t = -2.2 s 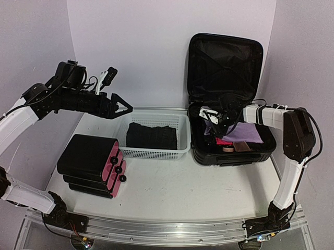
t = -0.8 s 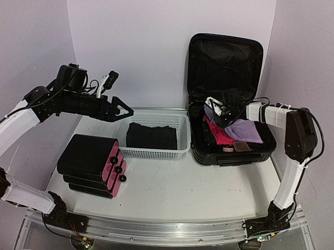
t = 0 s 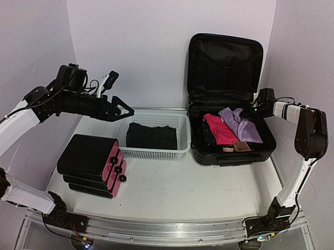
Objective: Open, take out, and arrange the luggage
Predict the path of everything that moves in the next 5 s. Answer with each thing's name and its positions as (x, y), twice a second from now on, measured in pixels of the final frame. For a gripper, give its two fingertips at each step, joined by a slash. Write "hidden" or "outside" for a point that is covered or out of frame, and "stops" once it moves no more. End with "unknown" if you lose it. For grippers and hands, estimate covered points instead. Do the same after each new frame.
robot's left gripper: (120, 112)/(133, 113) (124, 113)/(136, 113) (127, 114)/(138, 114) (128, 115)/(140, 114) (129, 114)/(140, 113) (129, 114)/(140, 113) (130, 113)/(141, 112) (130, 113)/(141, 112) (132, 115)/(143, 113) stops
robot's right gripper: (240, 115)/(244, 117) (235, 111)/(244, 121) (234, 118)/(245, 127) (228, 120)/(243, 125) (233, 121)/(245, 125) (237, 118)/(249, 126) (241, 118)/(248, 126) (242, 111)/(250, 125) (237, 118)/(246, 128) (240, 122)/(246, 128) (241, 115)/(242, 115)

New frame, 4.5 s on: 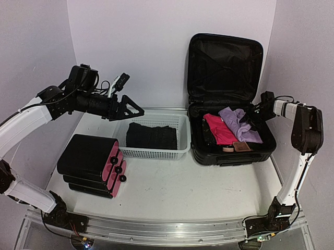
purple shirt: (241, 126) (241, 122) (238, 121) (237, 123) (236, 125) (235, 128) (233, 131) (232, 133) (230, 134) (221, 136) (206, 135)
robot's left gripper: (133, 115)/(143, 113) (133, 114)/(143, 112) (131, 119)/(144, 114) (155, 124)/(166, 109) (195, 122)/(203, 103) (204, 132)/(211, 115) (207, 135)/(215, 117) (208, 134)/(215, 119) (210, 130)/(211, 127) (204, 131)/(205, 130) (191, 124)/(192, 124)
robot's right gripper: (240, 122)/(246, 127) (241, 113)/(242, 114) (226, 110)/(227, 111) (223, 115)/(224, 115) (220, 119)/(221, 119) (218, 126)/(219, 126) (213, 129)/(213, 130) (213, 132)/(214, 132) (212, 135)/(212, 135) (218, 125)/(231, 128) (226, 122)/(241, 126)

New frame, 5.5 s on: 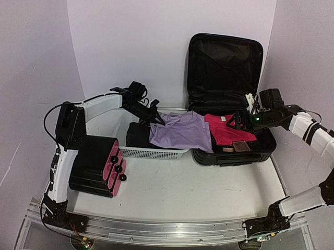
purple shirt: (182, 131) (169, 132) (158, 133) (157, 133) (156, 133) (156, 133) (155, 133) stops
robot's left gripper: (163, 126)/(164, 125) (150, 126)/(151, 125) (144, 129)/(145, 129) (122, 118)/(130, 119) (147, 125)/(155, 129) (140, 123)/(148, 131) (135, 122)/(140, 126) (126, 122)/(131, 126) (137, 120)/(143, 121) (127, 137)/(135, 138) (128, 109)/(139, 108)
robot's right gripper: (227, 124)/(241, 128) (227, 126)/(240, 130) (226, 129)/(239, 132) (226, 129)/(239, 133) (225, 130)/(237, 134) (225, 132)/(236, 136) (225, 132)/(236, 136) (225, 132)/(236, 136) (223, 132)/(235, 136) (220, 133)/(233, 138) (216, 131)/(230, 133)

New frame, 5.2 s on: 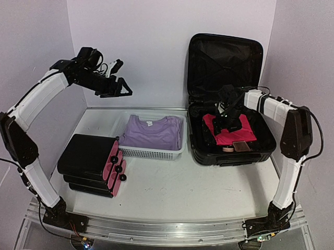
robot's left gripper: (120, 95)/(131, 94) (114, 116)/(125, 116) (113, 113)/(123, 113) (111, 113)/(122, 113) (111, 113)/(124, 110) (129, 120)/(139, 109) (145, 129)/(154, 116) (145, 127)/(155, 115) (142, 125)/(151, 113) (138, 124)/(147, 110) (138, 125)/(147, 112)
robot's right gripper: (215, 134)/(229, 132) (213, 133)/(223, 129) (213, 136)/(223, 131) (215, 138)/(222, 135) (219, 134)/(220, 133) (221, 132)/(222, 132) (225, 127)/(225, 128) (218, 131)/(225, 134) (213, 127)/(226, 122) (213, 129)/(221, 125) (217, 124)/(220, 122)

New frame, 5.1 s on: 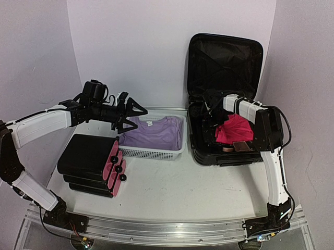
red shirt: (232, 129) (235, 126) (235, 124) (221, 126) (206, 128) (185, 130) (167, 132) (158, 134) (154, 133) stops
robot's left gripper: (137, 126)/(146, 112) (136, 126)/(146, 112) (135, 126)/(144, 113) (130, 125)/(140, 113) (123, 126)/(133, 114) (115, 126)/(126, 116) (113, 128)/(125, 118) (112, 129)/(123, 119) (111, 129)/(122, 119) (110, 129)/(122, 119) (116, 128)/(128, 121)
robot's right gripper: (217, 125)/(217, 125) (222, 119)/(223, 119) (221, 118)/(221, 118) (217, 114)/(217, 114) (194, 120)/(194, 120) (167, 120)/(168, 121) (151, 124)/(151, 124) (146, 126)/(147, 126) (140, 123)/(141, 124) (129, 115)/(139, 124) (144, 92)/(155, 102)

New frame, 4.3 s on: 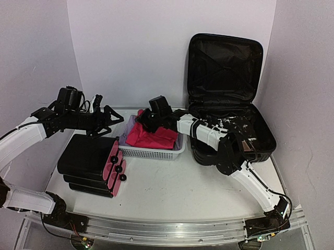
black garment with white speckles: (230, 132) (230, 132) (230, 132) (230, 132) (230, 132) (230, 132) (230, 132) (232, 131) (233, 130) (234, 129) (235, 127)
robot's left gripper: (111, 129)/(122, 119) (111, 127)/(124, 118) (136, 129)/(143, 127) (134, 142)/(138, 142) (129, 138)/(138, 138) (113, 95)/(128, 94) (115, 109)/(129, 106) (120, 108)/(134, 103) (131, 115)/(145, 108) (137, 117)/(151, 107) (141, 121)/(155, 111)
robot's right gripper: (135, 120)/(141, 126) (133, 103)/(145, 113) (154, 118)/(162, 124) (166, 119)/(175, 123) (189, 127)/(207, 125) (203, 137)/(220, 127) (205, 143)/(220, 134) (214, 138)/(220, 136) (216, 135)/(221, 135) (220, 133)/(222, 134) (227, 120)/(228, 122)

